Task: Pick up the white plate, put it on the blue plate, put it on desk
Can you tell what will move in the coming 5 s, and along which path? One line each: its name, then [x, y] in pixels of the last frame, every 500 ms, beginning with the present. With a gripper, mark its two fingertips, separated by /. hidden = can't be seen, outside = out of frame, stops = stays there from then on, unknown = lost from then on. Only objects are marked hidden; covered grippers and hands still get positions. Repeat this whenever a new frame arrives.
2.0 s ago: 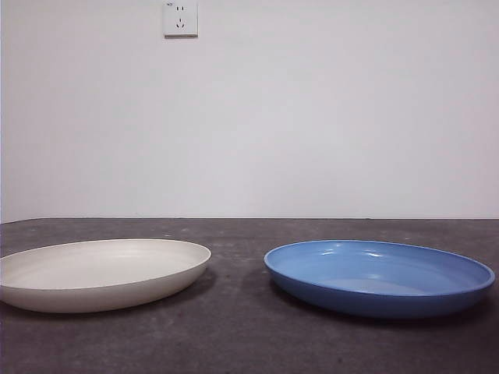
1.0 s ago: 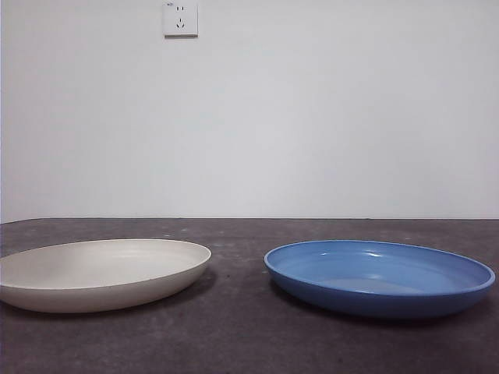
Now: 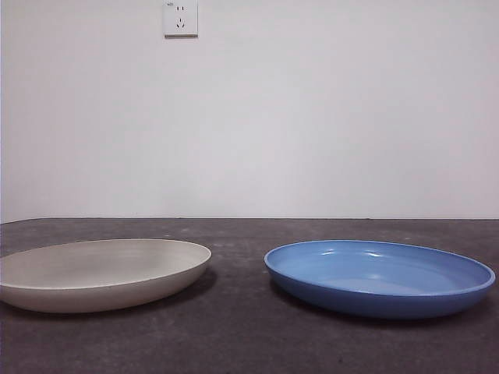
left gripper: outside outside outside outside outside outside [62, 101]/[0, 138] [63, 186]/[0, 223] [68, 223]/[0, 259] [71, 238]/[0, 270] [44, 261]/[9, 274]

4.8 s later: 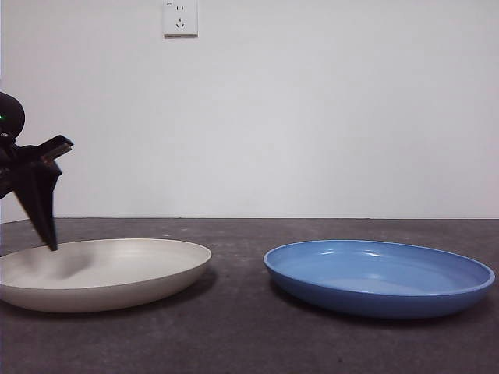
white plate: [103, 276] [109, 276] [112, 269] [155, 219] [248, 190] [327, 192] [367, 221] [380, 242] [380, 256] [375, 266] [375, 266]
left gripper: [55, 250]/[0, 273] [31, 273]/[19, 275] [31, 268]/[19, 270] [73, 211]/[61, 216] [158, 184]/[145, 190] [229, 187]/[221, 198] [266, 211]/[261, 226] [278, 225]/[272, 240] [293, 226]/[265, 249] [317, 204]/[250, 242] [314, 165]/[236, 205]

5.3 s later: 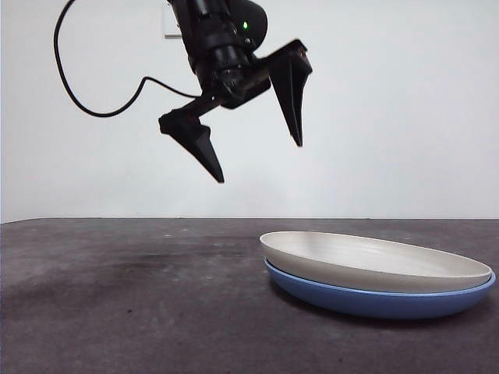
white plate: [375, 266] [375, 266] [375, 266] [375, 266] [375, 266] [375, 266] [375, 266] [375, 266] [370, 265] [364, 264] [349, 209]
blue plate: [379, 279] [379, 279] [379, 279] [379, 279] [379, 279] [379, 279] [379, 279] [379, 279] [375, 278] [369, 278] [352, 221]
right gripper: outside outside outside outside outside [423, 159]/[497, 191] [411, 218]/[497, 255] [407, 249]/[490, 287] [431, 265]/[460, 276] [444, 269]/[456, 274] [431, 205]/[442, 211]

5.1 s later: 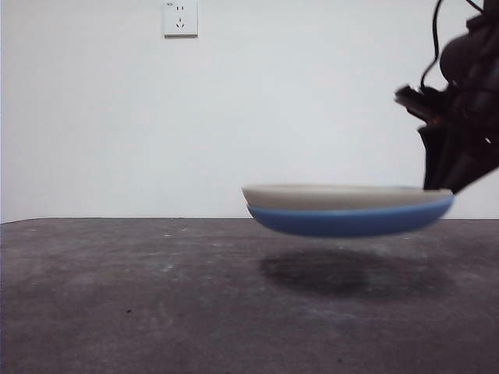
white plate: [347, 201] [289, 188] [262, 211] [255, 254] [249, 266] [255, 270] stops
blue plate: [350, 213] [293, 202] [266, 225] [261, 267] [255, 280] [258, 286] stops
right gripper: [429, 196]/[441, 203] [372, 185]/[385, 192] [348, 208]/[360, 214] [344, 248]/[356, 252] [340, 259]/[352, 263] [327, 252]/[383, 272] [365, 145]/[445, 166] [398, 45]/[479, 79] outside outside outside

